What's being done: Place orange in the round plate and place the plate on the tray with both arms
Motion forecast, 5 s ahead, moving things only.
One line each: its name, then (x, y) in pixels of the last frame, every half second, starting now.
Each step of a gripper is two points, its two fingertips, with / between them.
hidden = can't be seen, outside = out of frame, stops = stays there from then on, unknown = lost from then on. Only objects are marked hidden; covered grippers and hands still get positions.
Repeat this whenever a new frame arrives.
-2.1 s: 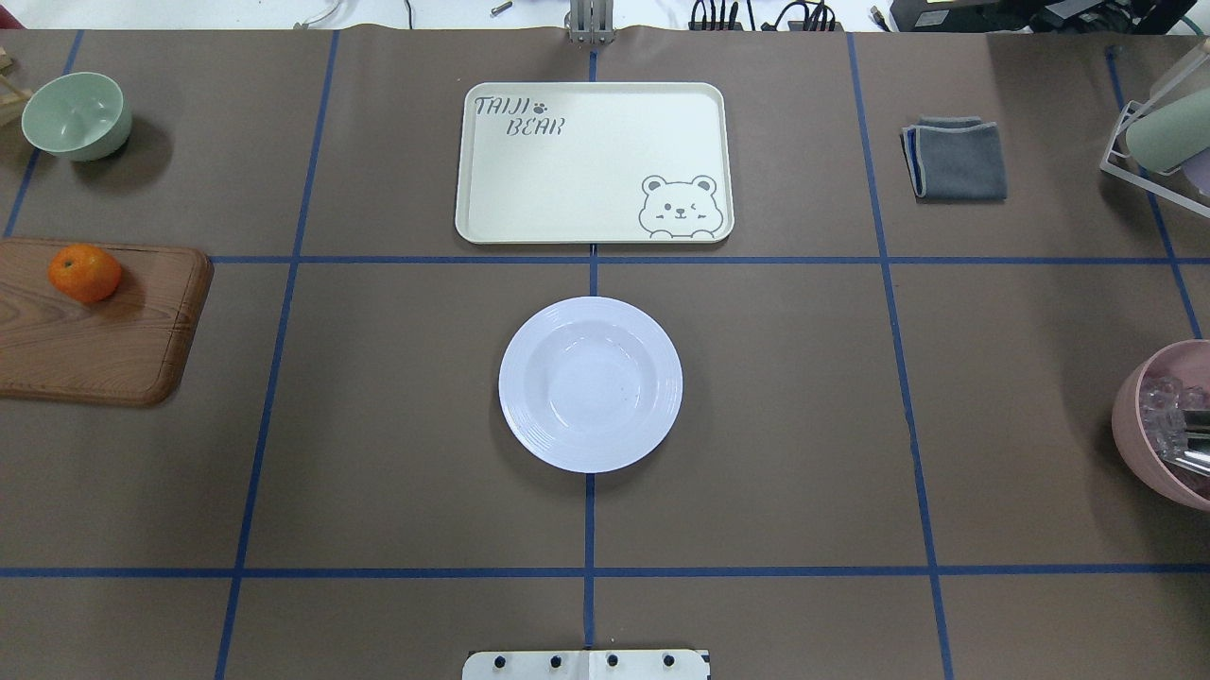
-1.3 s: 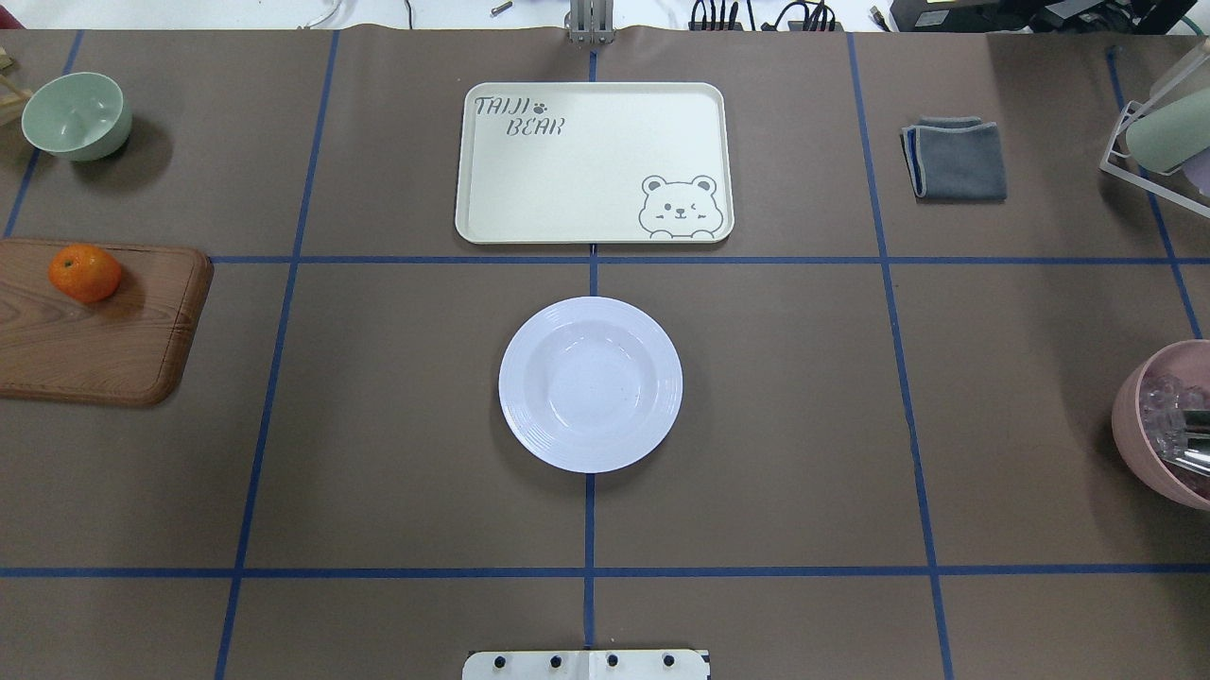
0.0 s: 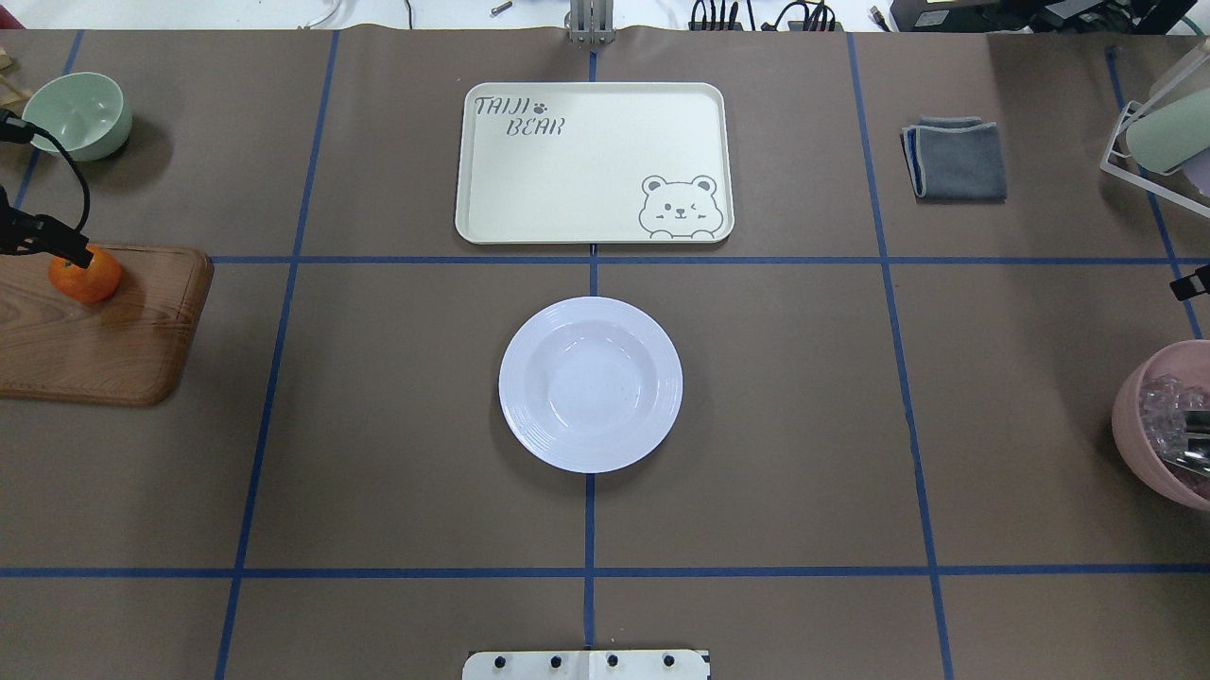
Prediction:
orange: (85, 272) (86, 273) (117, 269) (204, 253) (349, 290) (524, 355) (588, 372) (601, 389) stops
robot's left gripper: (2, 244)/(72, 260) (44, 264)/(108, 281) (58, 270)/(107, 283) (143, 240)/(192, 248) (348, 304)/(402, 304) (497, 356)/(553, 357) (560, 370)/(614, 372) (564, 382)/(625, 385) (516, 356)/(589, 358) (368, 305)/(441, 311) (224, 263)/(296, 277)
robot's right gripper: (1162, 296)/outside (1149, 294)/(1200, 274) (1147, 293)/(1198, 274) (1147, 293)/(1198, 274) (1139, 291)/(1190, 272) (1121, 293)/(1172, 275) (1105, 289)/(1157, 272) (1063, 277)/(1117, 264) (956, 272)/(1011, 265) (780, 321)/(838, 324) (690, 334)/(740, 354)

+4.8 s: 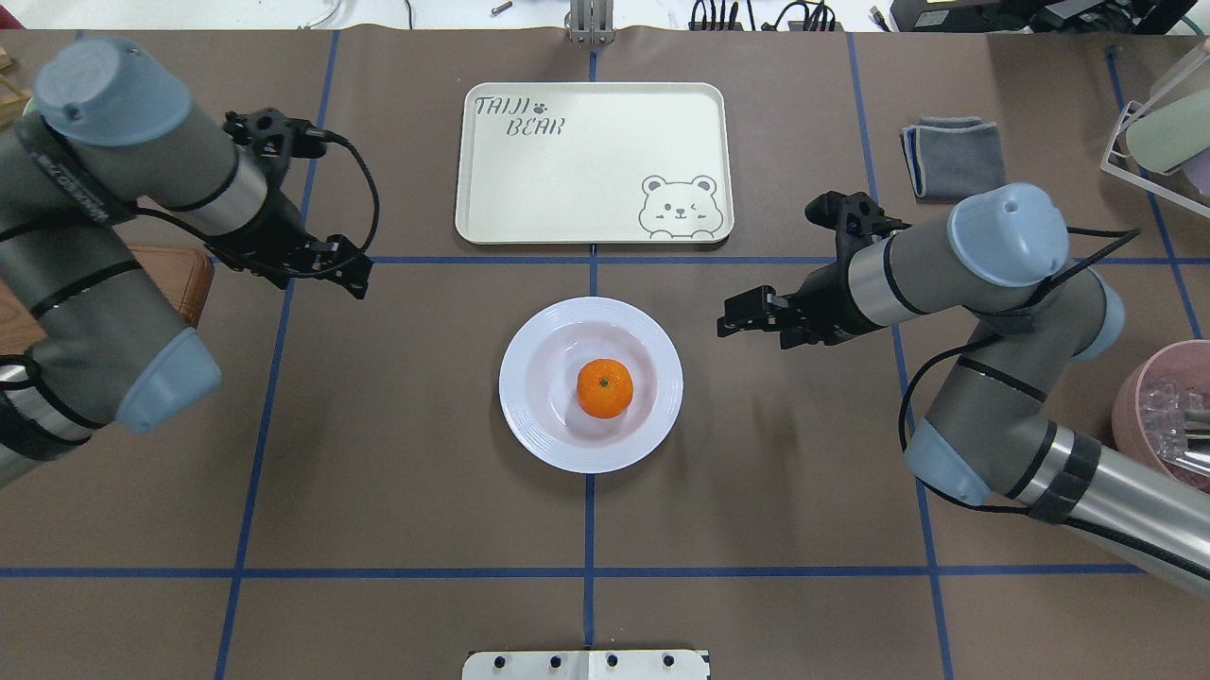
orange: (605, 387) (605, 387) (605, 387) (605, 387) (605, 387) (583, 380) (553, 344) (540, 281) (565, 190) (576, 141) (580, 128)
white round plate: (590, 383) (590, 383) (590, 383) (590, 383) (590, 383) (571, 378) (562, 346) (566, 289) (584, 204) (587, 156) (587, 144)
robot's left gripper: (285, 280)/(357, 290) (207, 258)/(278, 273) (188, 246)/(260, 259) (179, 244)/(252, 257) (174, 244)/(247, 257) (166, 243)/(240, 256) (162, 243)/(236, 256) (151, 233)/(226, 245) (48, 180)/(124, 200) outside/(34, 175) outside/(25, 172)
robot's right gripper: (717, 331)/(773, 343) (683, 333)/(727, 359) (655, 360)/(694, 390) (635, 377)/(672, 403) (630, 382)/(660, 403) (624, 385)/(637, 395) (615, 360)/(618, 363) (626, 291)/(628, 293) (645, 219)/(645, 222) (617, 175)/(618, 178) (615, 175)/(615, 178)

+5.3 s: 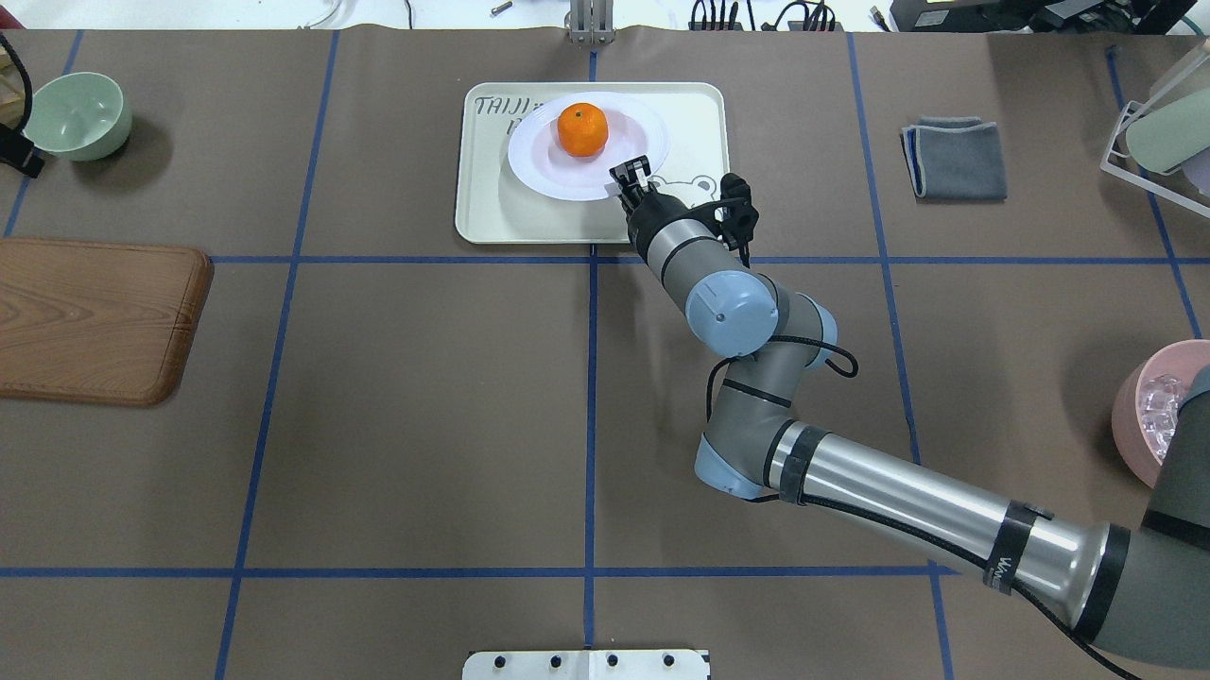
robot's left gripper: outside/(20, 166) outside/(15, 159) outside/(13, 161) outside/(8, 164) outside outside outside outside outside outside outside
robot's right gripper: (612, 174)/(614, 184) (620, 194)/(630, 249) (656, 248)/(677, 298) (722, 216)/(763, 248) (912, 168)/(961, 182) (1123, 191)/(1173, 184) outside outside outside outside outside

